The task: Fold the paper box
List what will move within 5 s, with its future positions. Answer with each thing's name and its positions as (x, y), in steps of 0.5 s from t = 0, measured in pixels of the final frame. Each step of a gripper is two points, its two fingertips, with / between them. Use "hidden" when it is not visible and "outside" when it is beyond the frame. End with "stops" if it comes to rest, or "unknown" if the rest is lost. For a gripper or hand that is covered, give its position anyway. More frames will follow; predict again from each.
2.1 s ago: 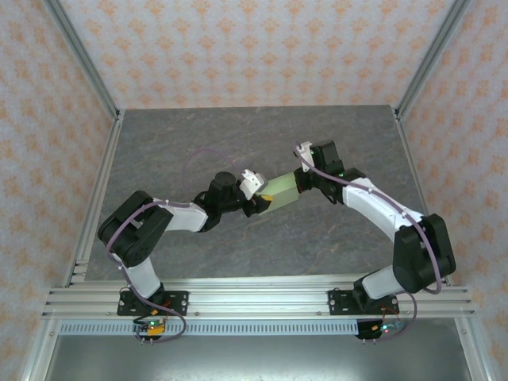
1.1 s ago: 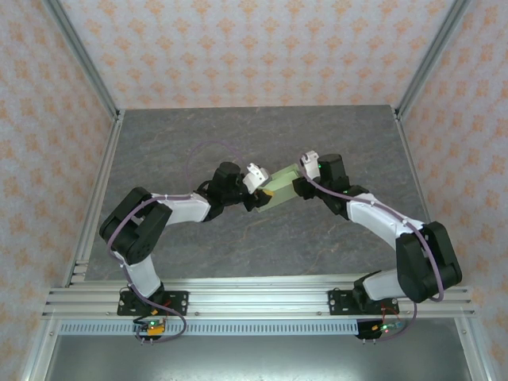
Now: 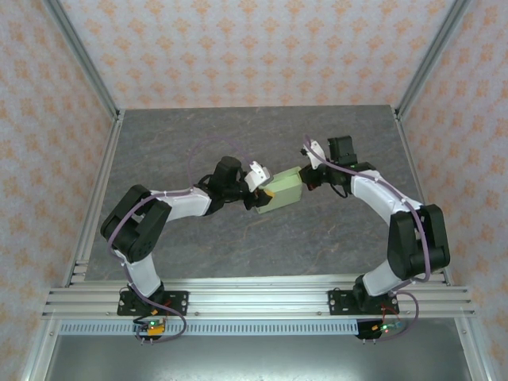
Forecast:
robot's left gripper: (270, 187)/(274, 195) (268, 185)/(273, 193) (267, 183)/(273, 193) (254, 183)/(266, 194) (215, 170)/(239, 178) (246, 182)/(253, 187) (252, 179)/(252, 179) (254, 178)/(255, 178) (255, 177)/(256, 178) stops
robot's right gripper: (299, 174)/(300, 173) (298, 174)/(298, 174) (299, 178)/(300, 178) (295, 183)/(295, 183) (296, 183)/(296, 183) (297, 183)/(297, 183) (300, 182)/(300, 182) (301, 181)/(302, 181) (300, 181)/(301, 181) (298, 181)/(302, 182) (300, 184)/(321, 197)

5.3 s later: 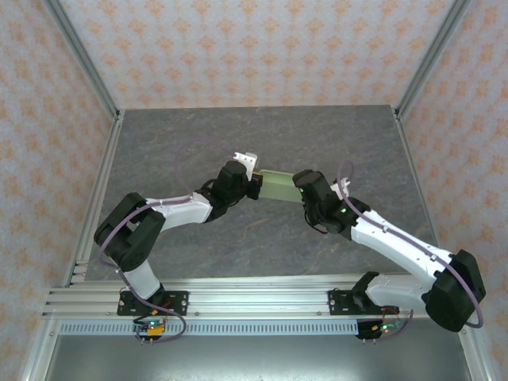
light green paper box: (281, 187) (281, 187) (283, 186) (284, 185) (285, 186) (286, 186) (287, 187) (287, 188) (286, 203) (286, 213) (286, 213)
robot's left gripper: (260, 177)/(260, 177) (260, 177)/(261, 177) (253, 187)/(263, 191) (251, 177)/(263, 179) (245, 191)/(256, 193) (257, 157)/(269, 156) (259, 174)/(270, 174) (256, 175)/(267, 176) (243, 185)/(257, 189) (172, 160)/(205, 162) (144, 185)/(173, 181)
robot's right gripper: (301, 178)/(313, 205) (288, 174)/(288, 194) (289, 178)/(289, 188) (290, 177)/(290, 187) (296, 178)/(297, 189) (302, 178)/(303, 192) (311, 183)/(314, 200) (323, 181)/(326, 199) (335, 177)/(338, 199) (351, 151)/(379, 164) (354, 183)/(383, 191)

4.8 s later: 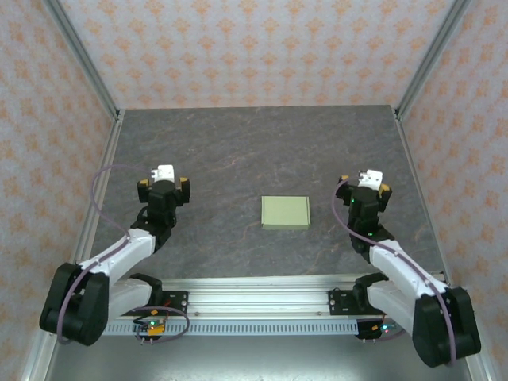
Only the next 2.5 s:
robot's right gripper: (350, 177)/(380, 184) (349, 176)/(376, 184) (348, 175)/(375, 184) (348, 175)/(374, 183) (346, 175)/(372, 183) (343, 175)/(369, 182)

